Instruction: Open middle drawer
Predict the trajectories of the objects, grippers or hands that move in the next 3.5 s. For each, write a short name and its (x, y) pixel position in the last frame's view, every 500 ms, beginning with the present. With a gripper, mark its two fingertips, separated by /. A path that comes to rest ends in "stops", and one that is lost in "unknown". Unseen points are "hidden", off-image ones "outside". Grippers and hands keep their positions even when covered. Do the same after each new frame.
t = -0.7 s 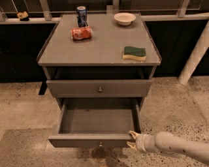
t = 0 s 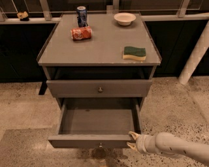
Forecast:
robot gripper: (129, 132)/(127, 143) (129, 133)/(127, 143) (129, 133)/(127, 144) (129, 134)/(127, 144) (128, 134)/(127, 144) (129, 134)/(127, 144) (131, 132)/(128, 155) (133, 129)/(130, 165)

